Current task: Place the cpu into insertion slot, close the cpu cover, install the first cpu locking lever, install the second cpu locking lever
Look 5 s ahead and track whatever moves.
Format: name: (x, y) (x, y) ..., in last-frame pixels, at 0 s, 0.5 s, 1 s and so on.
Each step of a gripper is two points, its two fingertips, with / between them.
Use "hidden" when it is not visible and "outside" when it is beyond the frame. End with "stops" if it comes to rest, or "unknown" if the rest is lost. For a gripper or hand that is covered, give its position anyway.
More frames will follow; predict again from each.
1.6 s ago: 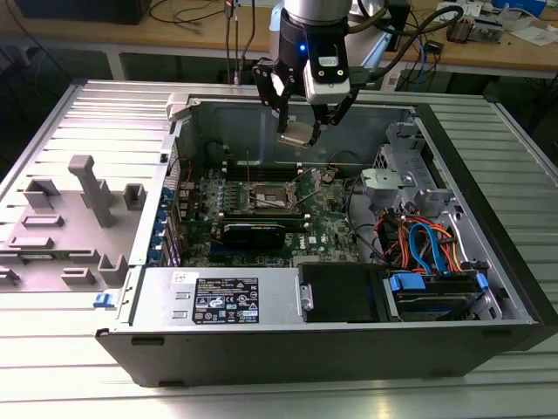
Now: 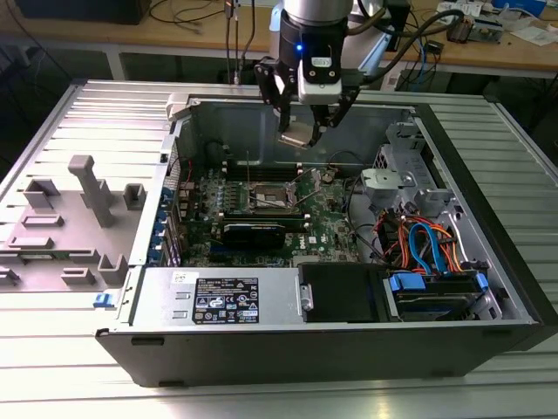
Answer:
silver square CPU chip: (297, 135) (297, 136) (298, 137) (298, 138) (298, 140) (298, 143) (297, 146) (297, 150) (296, 153) (295, 156) (294, 159)
gripper: (311, 140)/(284, 130) (311, 141)/(285, 130) (311, 142)/(286, 130) (312, 144)/(287, 131) (312, 147)/(287, 134) (312, 149)/(289, 135) (310, 152)/(289, 137) (309, 157)/(289, 141) (307, 161)/(289, 145) (305, 166)/(289, 148) (303, 169)/(290, 151)

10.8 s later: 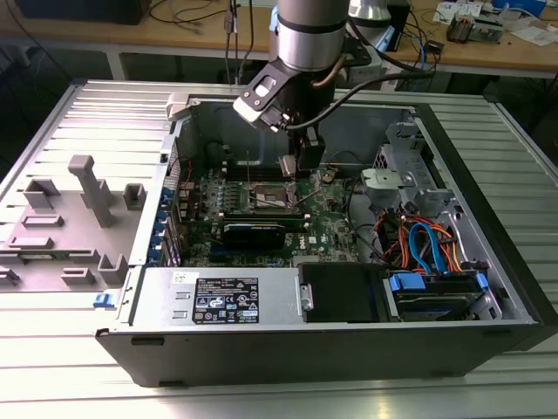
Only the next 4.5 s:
silver square CPU chip: (292, 165) (292, 165) (291, 166) (291, 166) (291, 166) (291, 166) (291, 166) (289, 168) (282, 168) (278, 168)
gripper: (299, 176)/(293, 156) (298, 177)/(293, 157) (297, 177)/(294, 157) (296, 177)/(293, 157) (296, 177)/(293, 157) (296, 177)/(293, 157) (296, 177)/(293, 157) (293, 179)/(290, 159) (286, 180)/(284, 160) (280, 181)/(278, 161)

